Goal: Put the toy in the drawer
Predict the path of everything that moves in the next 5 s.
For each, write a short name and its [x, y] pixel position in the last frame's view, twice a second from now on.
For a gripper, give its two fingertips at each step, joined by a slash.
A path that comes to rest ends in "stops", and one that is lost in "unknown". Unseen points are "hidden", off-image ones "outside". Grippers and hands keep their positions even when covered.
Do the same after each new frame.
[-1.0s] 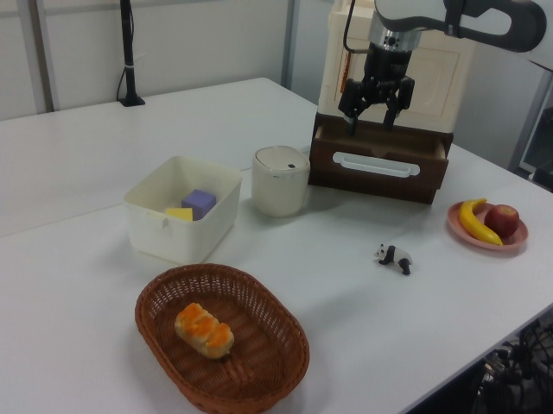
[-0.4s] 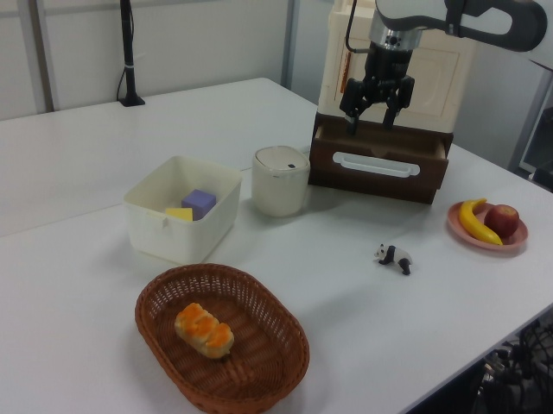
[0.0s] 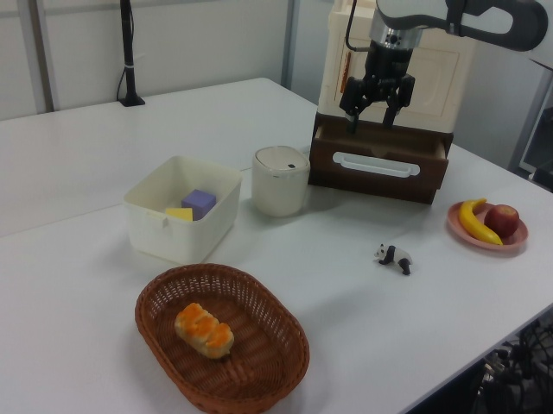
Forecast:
black and white panda toy: [394, 258] [394, 258] [394, 258] [394, 258] [394, 258] [394, 258] [394, 258] [394, 258] [394, 260] [388, 248] [361, 211]
gripper: [386, 127]/[351, 132] [395, 138]/[363, 144] [392, 148]/[360, 155] [395, 169]/[362, 179] [414, 194]/[398, 214] [418, 218]/[408, 239] [406, 233]/[396, 254] [400, 244]/[390, 265] [398, 255]/[392, 267] [393, 247]/[388, 256] [363, 213]/[355, 221]

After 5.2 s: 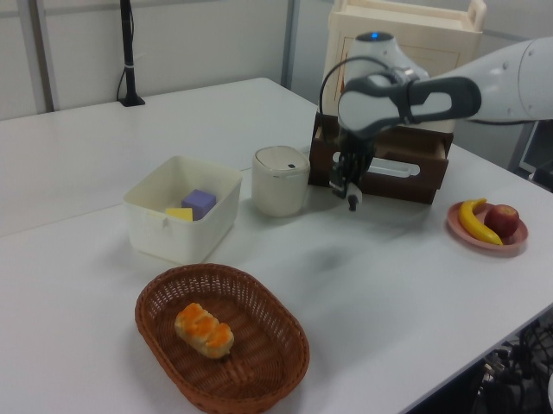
black and white panda toy: [347, 192] [360, 156] [387, 138] [404, 128] [399, 130] [397, 137] [393, 152] [389, 160] stops
gripper: [353, 191]/[343, 198] [364, 150]/[352, 154] [394, 139]/[380, 141] [413, 122]/[399, 123] [404, 126]/[390, 127] [408, 129]/[384, 130] [409, 126]/[379, 128] [386, 105]/[354, 105] [351, 116]/[318, 117] [352, 138]/[317, 143] [380, 134]/[344, 139]

